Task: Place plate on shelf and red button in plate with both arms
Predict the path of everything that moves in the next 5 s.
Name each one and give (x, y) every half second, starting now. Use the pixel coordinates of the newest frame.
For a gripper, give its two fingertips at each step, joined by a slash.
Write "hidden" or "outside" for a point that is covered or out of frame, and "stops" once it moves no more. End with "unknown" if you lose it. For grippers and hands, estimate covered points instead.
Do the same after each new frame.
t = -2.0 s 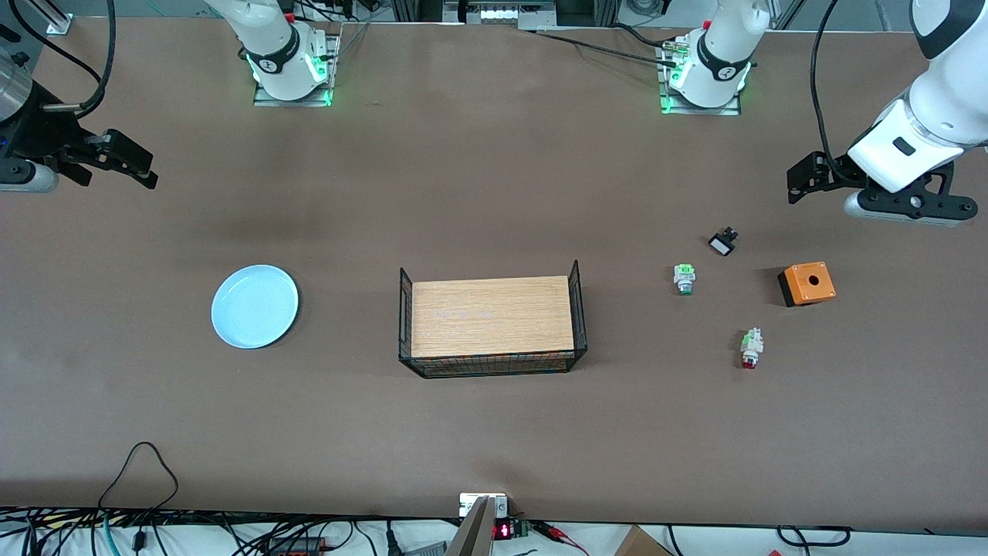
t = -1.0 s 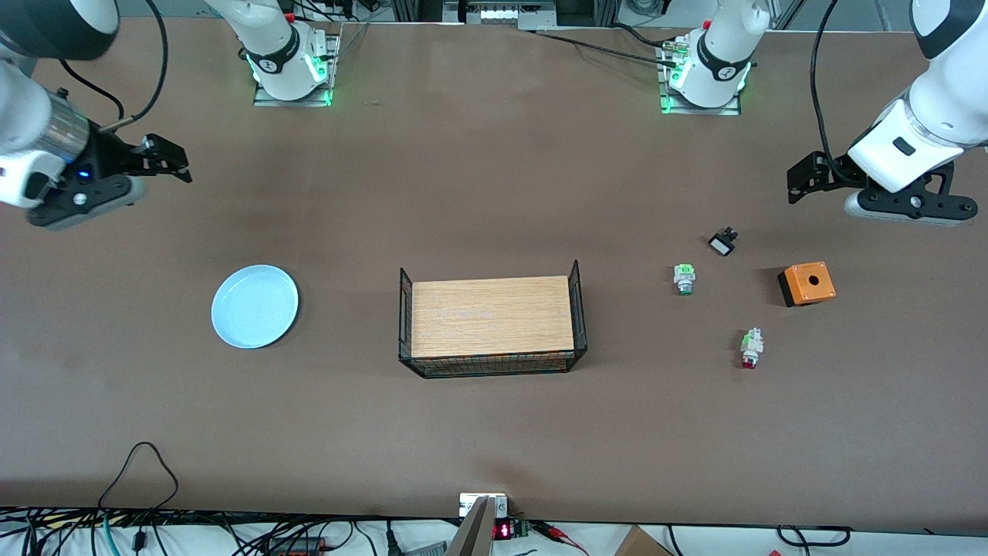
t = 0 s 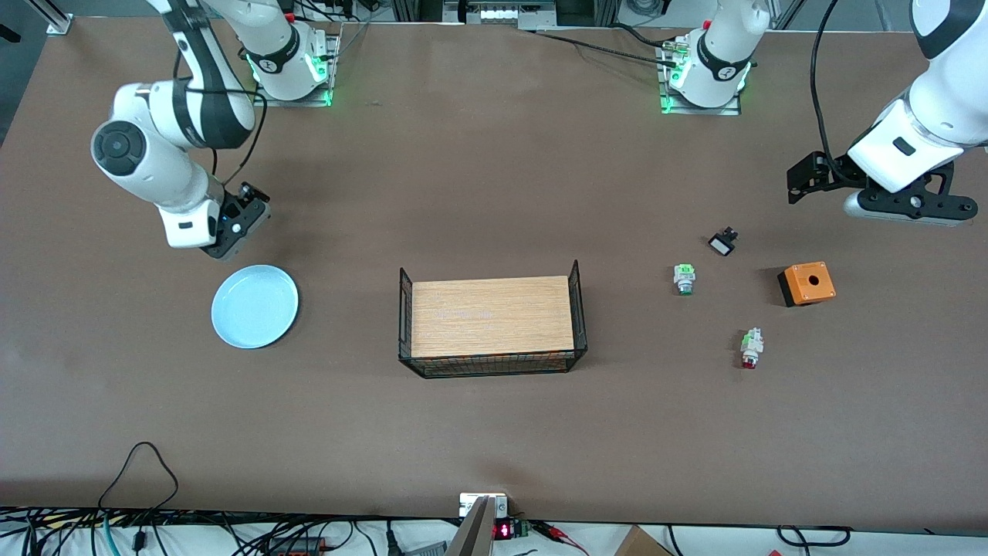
light blue plate: (255, 306) (255, 306) (255, 306) (255, 306) (245, 314) (265, 321) (293, 326) (322, 331) (393, 302) (456, 281) (476, 289)
robot's right gripper: (234, 251)/(263, 219) (250, 280)/(274, 247) (260, 284)/(281, 256) (268, 276)/(274, 268) (264, 277)/(265, 276) (260, 292)/(261, 290) (269, 300)/(269, 299) (328, 285)/(329, 283) (407, 252)/(408, 250) (460, 228)/(460, 227) (479, 250)/(480, 249)

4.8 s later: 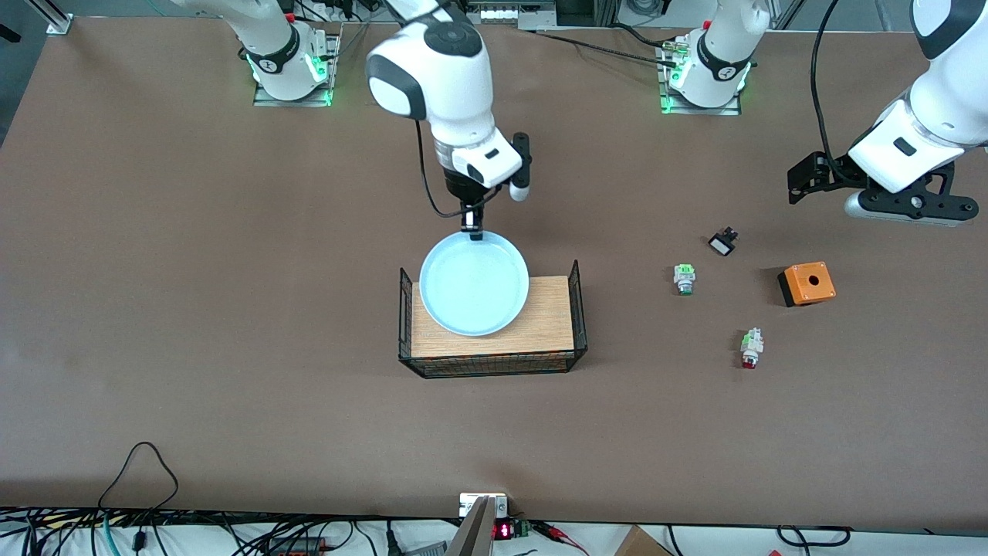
red push button: (752, 347) (752, 347) (752, 347) (752, 347) (752, 347) (752, 347) (752, 349) (750, 349) (739, 334) hidden (508, 286)
robot's left gripper: (792, 199)/(852, 205) (793, 199)/(853, 205) (791, 200)/(851, 207) (776, 240)/(831, 245) (740, 327)/(786, 337) (737, 341)/(778, 354) (736, 340)/(766, 350) (744, 347)/(759, 353) (730, 322)/(746, 329) (606, 268)/(624, 274) (504, 268)/(522, 273)
robot's right gripper: (476, 239)/(476, 238) (482, 256)/(482, 254) (484, 263)/(485, 249) (440, 256)/(457, 217) (318, 260)/(361, 222) (202, 256)/(263, 230) (134, 217)/(199, 203) (110, 195)/(171, 195) (111, 185)/(171, 187) stops

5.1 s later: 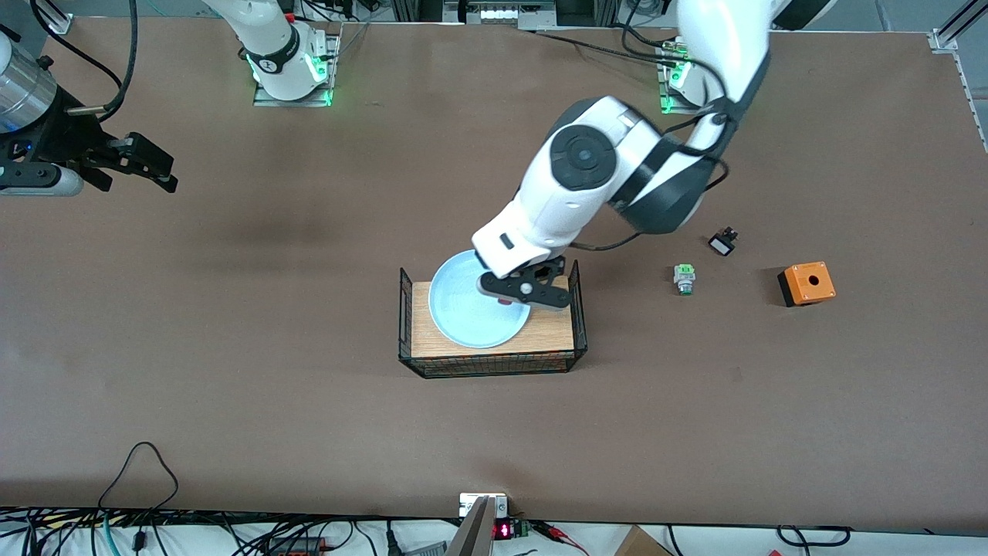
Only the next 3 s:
robot's left gripper: (498, 275)/(515, 279) (479, 288)/(496, 291) (474, 292)/(509, 299) (553, 288)/(607, 290) (676, 258)/(734, 264) (768, 243)/(832, 251) (818, 218)/(879, 222)

